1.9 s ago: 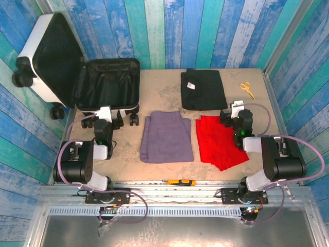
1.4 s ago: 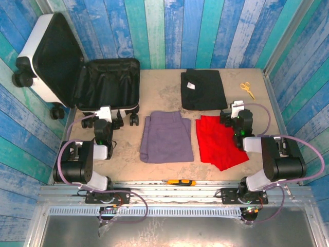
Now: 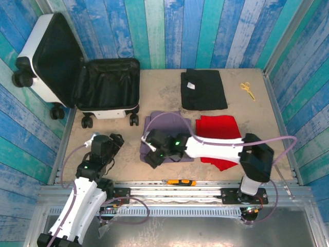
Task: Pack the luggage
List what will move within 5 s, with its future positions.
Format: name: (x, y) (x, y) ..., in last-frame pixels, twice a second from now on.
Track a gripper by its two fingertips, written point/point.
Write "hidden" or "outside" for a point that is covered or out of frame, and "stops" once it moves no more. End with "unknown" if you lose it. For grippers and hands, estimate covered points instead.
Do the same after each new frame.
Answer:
folded purple garment: (167, 138) (167, 136) (168, 134) (169, 132) (171, 129) (172, 128) (172, 128) (172, 128) (171, 129) (168, 121) (164, 111)
robot's left gripper: (111, 149)/(120, 136) (113, 153)/(119, 139) (119, 159)/(124, 145) (129, 144)/(132, 135) (142, 156)/(153, 150) (149, 148)/(160, 142) (160, 146)/(171, 137) (154, 148)/(165, 138) (161, 142)/(170, 131) (164, 136)/(167, 133) (168, 125)/(169, 124)
robot's right gripper: (147, 161)/(158, 148) (149, 169)/(157, 155) (148, 155)/(149, 154) (151, 132)/(153, 132) (149, 128)/(151, 127) (149, 127)/(150, 127) (149, 128)/(150, 127) (149, 128)/(150, 128) (150, 131)/(151, 131) (152, 130)/(157, 128) (198, 98)/(211, 96)

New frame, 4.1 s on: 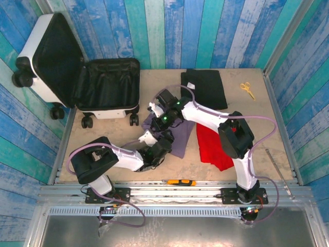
folded purple garment: (171, 129) (167, 119) (163, 109) (159, 99) (141, 86) (122, 74) (116, 64) (116, 58) (119, 80) (115, 86) (115, 86)
robot's left gripper: (161, 142)/(170, 131) (165, 135)/(166, 133) (168, 123)/(169, 122) (161, 93)/(163, 92) (129, 71)/(131, 70) (114, 64)/(116, 63) (112, 57)/(114, 55) (112, 48)/(113, 47) (115, 82)/(117, 81) (102, 96)/(111, 85) (96, 83)/(104, 75)
robot's right gripper: (151, 132)/(152, 131) (153, 129)/(159, 126) (202, 98)/(215, 96) (208, 108)/(221, 106) (209, 116)/(222, 113) (207, 125)/(219, 122) (206, 125)/(219, 122) (208, 127)/(221, 123) (209, 127)/(221, 123) (210, 129)/(222, 125) (207, 130)/(219, 127)

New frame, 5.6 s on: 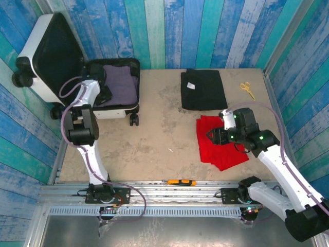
folded red garment: (220, 142) (220, 142) (220, 142) (215, 140) (209, 137) (203, 134) (198, 132) (196, 131) (195, 130) (191, 131) (189, 132)
robot's left gripper: (100, 103)/(107, 100) (92, 93)/(105, 84) (119, 120)/(133, 115) (124, 132)/(136, 127) (124, 133)/(135, 128) (127, 137)/(137, 131) (127, 141)/(137, 133) (131, 142)/(141, 133) (150, 152)/(161, 144) (160, 151)/(170, 141) (169, 149)/(176, 139)
robot's right gripper: (207, 134)/(219, 131) (208, 133)/(222, 132) (199, 151)/(217, 148) (201, 156)/(208, 154) (170, 135)/(182, 133) (183, 148)/(195, 143) (195, 163)/(207, 156) (193, 159)/(198, 156) (192, 155)/(193, 155) (187, 154)/(188, 154) (185, 154)/(186, 154)

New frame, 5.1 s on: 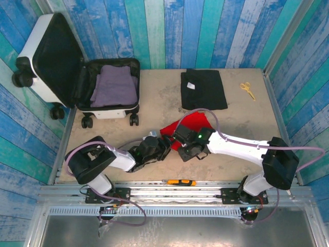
folded red garment: (189, 132) (188, 133) (192, 132) (167, 113) (132, 78) (119, 63) (116, 60) (115, 53) (116, 59) (118, 67) (119, 75)
robot's left gripper: (170, 149)/(176, 139) (175, 145)/(177, 141) (181, 135)/(181, 134) (170, 105)/(171, 104) (133, 67)/(134, 66) (110, 51)/(111, 50) (112, 50)/(113, 49) (111, 39)/(111, 38) (114, 45)/(115, 44) (114, 41)/(115, 40) (119, 71)/(120, 70)
robot's right gripper: (185, 153)/(186, 153) (185, 155)/(186, 154) (190, 145)/(202, 139) (219, 126)/(235, 123) (212, 132)/(227, 128) (208, 136)/(223, 131) (207, 137)/(221, 132) (205, 137)/(220, 132) stops

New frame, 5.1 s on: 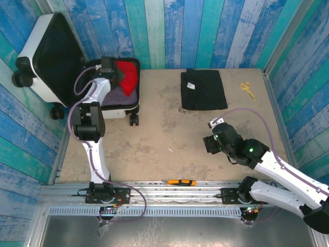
robot's left gripper: (118, 78)/(119, 77) (102, 90)/(113, 77) (92, 83)/(104, 69) (106, 99)/(118, 87) (101, 101)/(113, 89) (116, 107)/(129, 100) (126, 124)/(137, 117) (131, 134)/(142, 126) (132, 137)/(143, 130) (142, 134)/(154, 127) (147, 132)/(159, 124)
robot's right gripper: (204, 139)/(218, 133) (203, 140)/(216, 135) (202, 139)/(216, 133) (196, 127)/(210, 122) (198, 108)/(213, 106) (195, 112)/(208, 104) (194, 115)/(203, 107) (188, 109)/(190, 107) (172, 108)/(181, 102) (202, 121)/(210, 112) (200, 118)/(205, 111)

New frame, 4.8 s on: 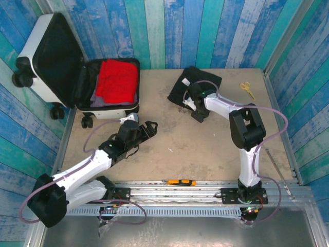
folded black garment with white label: (196, 90) (196, 90) (196, 90) (196, 90) (196, 90) (196, 94) (195, 99) (194, 102) (193, 105) (191, 107) (188, 108)
robot's left gripper: (144, 132)/(157, 124) (151, 132)/(162, 124) (164, 133)/(174, 123) (167, 132)/(177, 122) (164, 136)/(173, 126) (168, 131)/(177, 121) (175, 130)/(182, 119) (181, 125)/(189, 114) (183, 121)/(190, 110) (183, 119)/(184, 118) (181, 113)/(181, 112)
robot's right gripper: (199, 118)/(206, 110) (202, 115)/(202, 114) (200, 118)/(200, 118) (204, 118)/(212, 111) (205, 112)/(208, 110) (202, 115)/(202, 115) (200, 120)/(200, 119) (198, 124)/(198, 124) (199, 124)/(200, 124) (200, 126)/(201, 125) (209, 110)/(221, 106)

